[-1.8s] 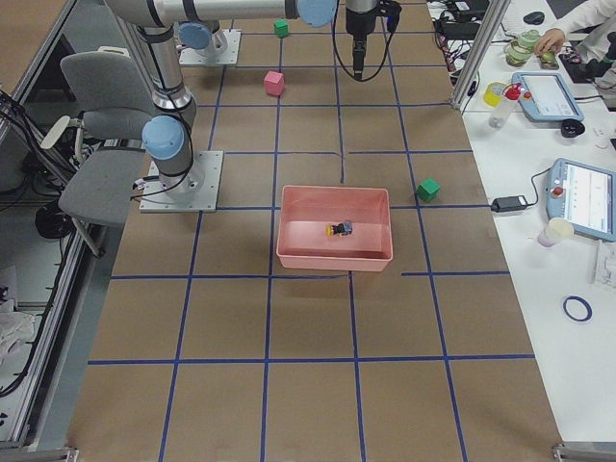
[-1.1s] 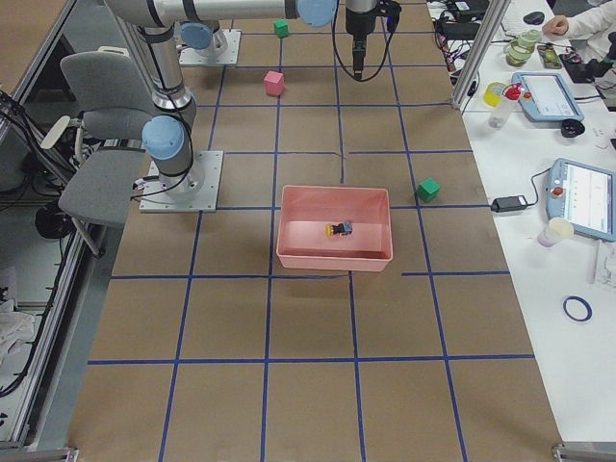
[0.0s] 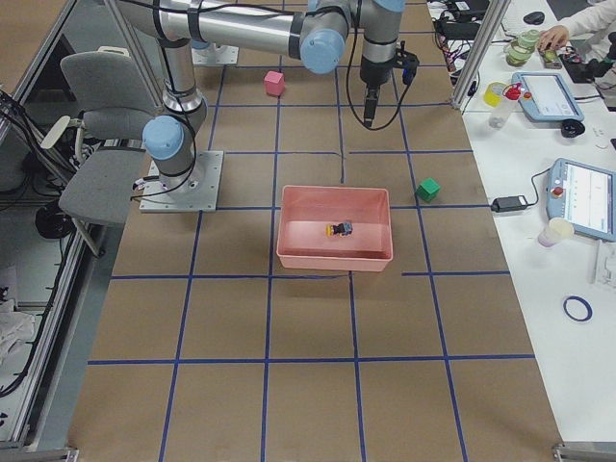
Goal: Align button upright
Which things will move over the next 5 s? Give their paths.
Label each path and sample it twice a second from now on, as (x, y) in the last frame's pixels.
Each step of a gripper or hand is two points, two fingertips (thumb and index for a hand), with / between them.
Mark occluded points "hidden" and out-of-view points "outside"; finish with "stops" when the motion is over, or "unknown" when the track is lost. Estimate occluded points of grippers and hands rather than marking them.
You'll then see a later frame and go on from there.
person's hand: (546, 47)/(539, 49) (546, 47)/(539, 48) (546, 44)/(539, 44) (545, 37)/(539, 35) (545, 30)/(539, 25) (548, 42)/(543, 42) (552, 52)/(546, 56) (555, 45)/(550, 47) (560, 39)/(556, 40) (574, 36)/(568, 35) (579, 35)/(572, 33)
robot's right gripper: (371, 106)/(367, 126) (365, 161)/(361, 183) (356, 181)/(352, 204) (352, 185)/(350, 209) (352, 192)/(353, 216) (350, 203)/(353, 228) (350, 211)/(356, 235) (348, 213)/(355, 237) (347, 215)/(352, 239) stops

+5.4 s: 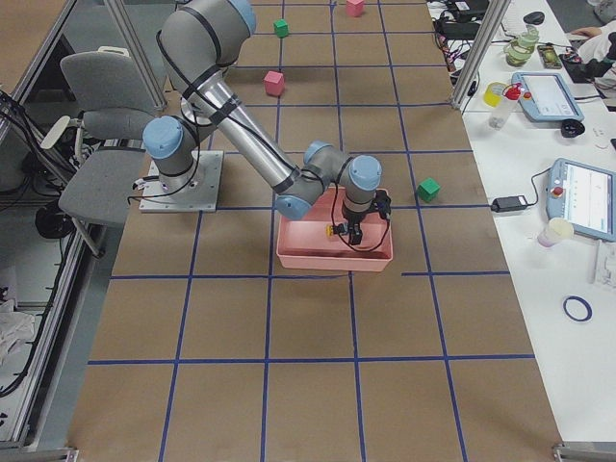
yellow-capped push button: (340, 229) (341, 229) (342, 230) (344, 226) (347, 212) (354, 167) (361, 122) (356, 110) (350, 100) (344, 92) (342, 94)
robot's right gripper: (347, 219)/(351, 243) (346, 226)/(349, 242) (347, 230)/(349, 240) (349, 228)/(351, 238) (355, 213)/(357, 224) (369, 175)/(370, 185) (372, 123)/(372, 132) (364, 92)/(366, 100) (351, 87)/(353, 94) (351, 90)/(353, 97) (348, 94)/(350, 101)

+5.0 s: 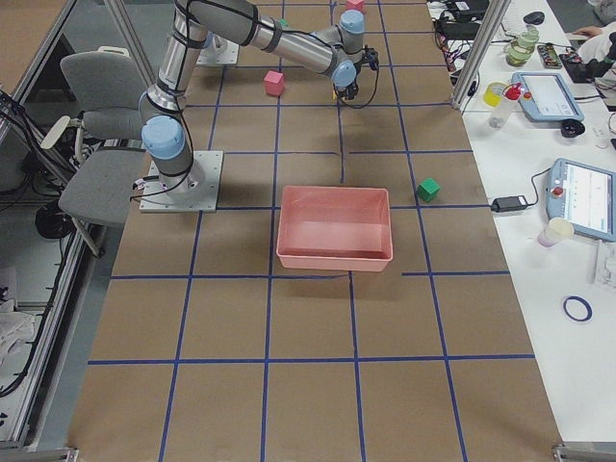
robot's left gripper: outside outside outside outside outside/(337, 8) (339, 18)/(340, 30) (336, 46)/(339, 59) (334, 72)/(336, 86) (333, 87)/(336, 100) (332, 92)/(335, 104) (333, 96)/(334, 102)
robot's right gripper: (348, 93)/(351, 100) (345, 94)/(347, 101) (342, 96)/(344, 103) (346, 81)/(351, 98) (351, 79)/(354, 98) (349, 66)/(349, 87) (350, 51)/(351, 71) (352, 47)/(352, 67) (354, 42)/(355, 62) (358, 42)/(359, 61) (362, 42)/(363, 62)

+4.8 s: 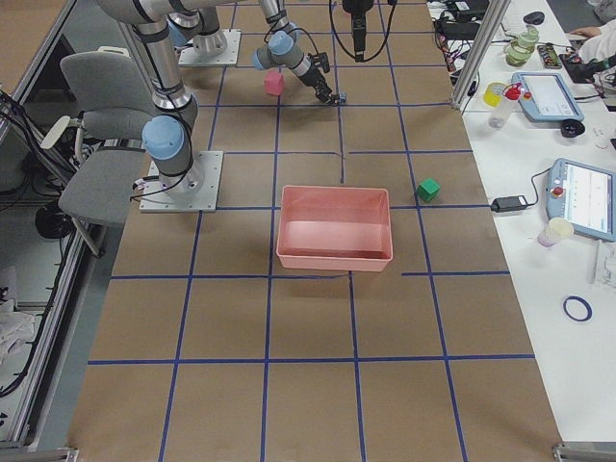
yellow-capped push button: (335, 98) (351, 86) (356, 80) (341, 85) (341, 89) (341, 93) stops
robot's left gripper: (332, 96)/(334, 103) (344, 86)/(345, 93) (353, 75)/(358, 79) (336, 87)/(346, 89) (338, 85)/(348, 86) (339, 91)/(348, 93) (338, 95)/(348, 97) (338, 89)/(354, 92) (344, 65)/(365, 67) (344, 25)/(358, 29) outside/(341, 4)
robot's right gripper: (361, 42)/(362, 62) (363, 45)/(364, 64) (362, 46)/(363, 66) (362, 45)/(363, 66) (360, 45)/(361, 66) (354, 56)/(355, 74) (354, 53)/(355, 72) (353, 54)/(354, 73) (353, 54)/(354, 73) (352, 49)/(353, 68) (347, 40)/(351, 58)

